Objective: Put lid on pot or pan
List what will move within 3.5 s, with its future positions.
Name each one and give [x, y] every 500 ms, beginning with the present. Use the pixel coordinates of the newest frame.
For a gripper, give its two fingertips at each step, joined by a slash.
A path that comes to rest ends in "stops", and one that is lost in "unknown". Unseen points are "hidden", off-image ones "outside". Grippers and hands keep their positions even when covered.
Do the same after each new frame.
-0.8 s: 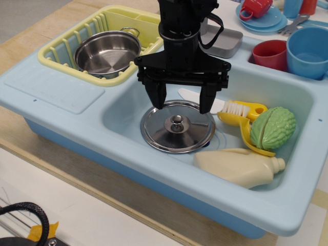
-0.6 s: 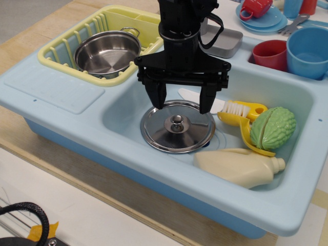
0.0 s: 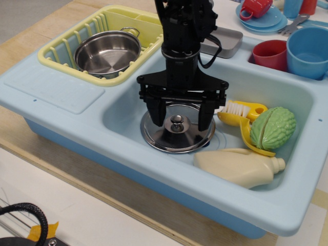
round steel lid: [178, 127] [178, 127] [179, 129] [192, 116] [172, 86] [140, 53] [114, 45] [102, 48]
black gripper: [159, 126]/[202, 130] [164, 126]/[196, 130] [169, 129]/[189, 131] [183, 118]/[199, 119] [164, 88]/[181, 90] [132, 55]/[148, 56] [106, 46]/[121, 46] [90, 44]/[111, 43]

